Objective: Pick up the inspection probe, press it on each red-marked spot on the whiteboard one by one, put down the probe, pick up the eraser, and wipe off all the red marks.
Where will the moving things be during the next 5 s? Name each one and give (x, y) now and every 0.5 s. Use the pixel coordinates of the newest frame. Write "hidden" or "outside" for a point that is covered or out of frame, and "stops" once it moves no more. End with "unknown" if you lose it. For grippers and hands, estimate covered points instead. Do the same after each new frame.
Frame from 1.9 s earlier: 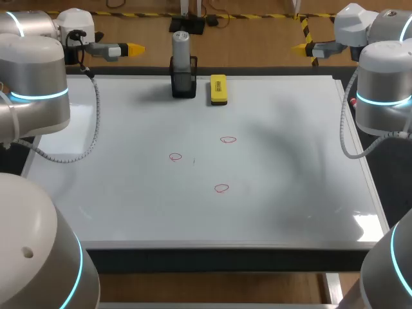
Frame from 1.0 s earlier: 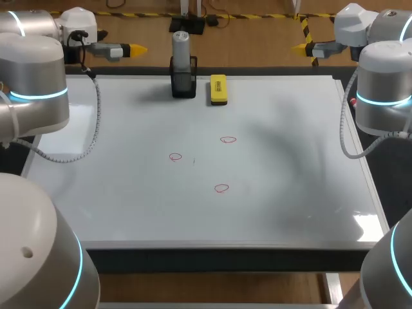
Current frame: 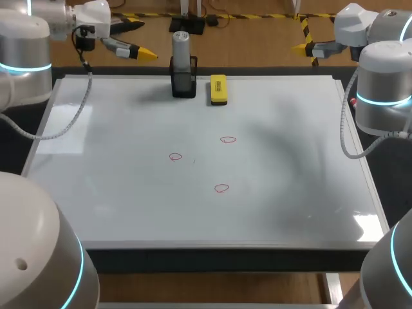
gray cylindrical inspection probe: (182, 62) (182, 62) (182, 62) (182, 62) (182, 62) (182, 62) (182, 59) (183, 51) (182, 40) (176, 26) (159, 24)
robot's left gripper: (149, 38) (162, 38) (173, 41) (180, 43) (183, 45) (183, 47) (182, 45) (183, 37) (183, 24) (178, 8) (160, 3)

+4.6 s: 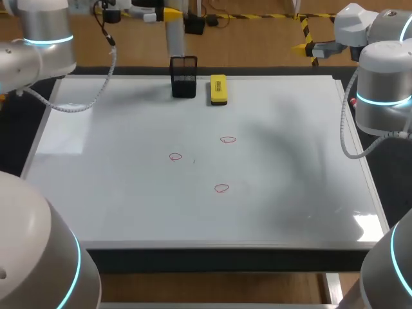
gray cylindrical inspection probe: (174, 23) (155, 25) (136, 37) (123, 55) (117, 64) stops
robot's left gripper: (175, 5) (155, 4) (134, 19) (120, 38) (114, 47) stops
robot's right gripper: (312, 35) (312, 35) (312, 35) (312, 35) (312, 35) (312, 35) (300, 36) (278, 29) (261, 34) (257, 37) (256, 36)

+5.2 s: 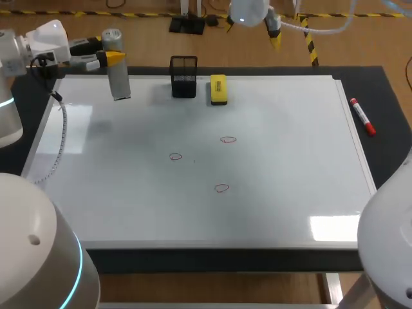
yellow whiteboard eraser: (219, 89) (219, 89) (219, 89) (219, 89) (219, 89) (219, 89) (219, 89) (223, 87) (231, 83) (238, 79) (264, 84)
robot's right gripper: (252, 40) (249, 54) (245, 65) (238, 72) (228, 76) (225, 80) (227, 85) (226, 87) (226, 84) (238, 77) (263, 80)

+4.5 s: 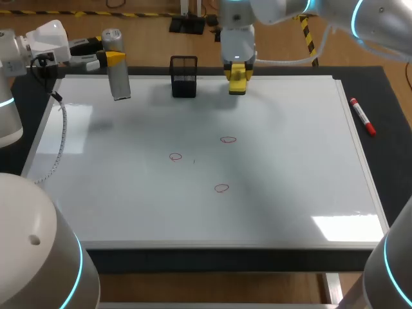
gray cylindrical inspection probe: (117, 64) (117, 64) (117, 64) (117, 64) (120, 67) (130, 76) (154, 99) (165, 118) (167, 126) (169, 128) (169, 129)
yellow whiteboard eraser: (238, 79) (264, 84) (290, 91) (304, 97) (308, 99) stops
robot's left gripper: (115, 47) (115, 47) (115, 47) (115, 47) (115, 47) (129, 57) (156, 82) (166, 104) (167, 112) (170, 114) (170, 115)
robot's right gripper: (238, 77) (263, 80) (292, 88) (309, 97) stops

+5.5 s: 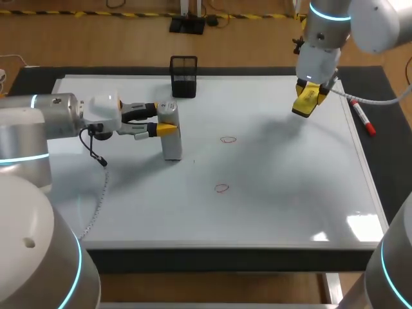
gray cylindrical inspection probe: (170, 130) (170, 128) (169, 126) (147, 111) (124, 95) (107, 88) (102, 88) stops
yellow whiteboard eraser: (308, 99) (308, 99) (308, 99) (308, 99) (308, 99) (308, 99) (303, 100) (273, 108) (228, 120) (187, 138) (165, 149)
robot's left gripper: (170, 116) (170, 116) (169, 111) (156, 97) (126, 78) (100, 70) stops
robot's right gripper: (311, 98) (311, 98) (311, 98) (311, 98) (311, 98) (311, 98) (310, 98) (277, 103) (230, 116) (188, 134) (166, 144)

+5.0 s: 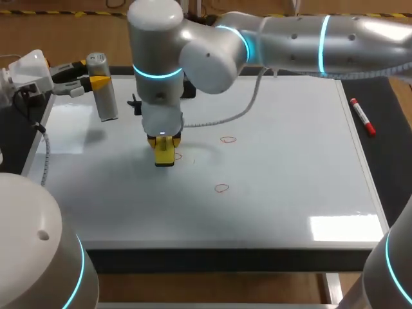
gray cylindrical inspection probe: (102, 88) (102, 88) (102, 88) (102, 88) (102, 88) (102, 88) (102, 88) (102, 88) (105, 88) (119, 89) (133, 91)
yellow whiteboard eraser: (165, 149) (163, 151) (170, 152) (178, 152) (192, 143) (209, 131) (226, 119) (265, 116) (297, 114) (301, 114) (305, 114)
robot's left gripper: (100, 70) (100, 70) (100, 70) (100, 70) (100, 70) (100, 70) (100, 70) (100, 70) (100, 70) (100, 70) (115, 73)
robot's right gripper: (166, 144) (164, 147) (167, 149) (177, 150) (188, 149) (195, 134) (228, 116) (272, 110) (304, 113) (311, 113) (311, 113)

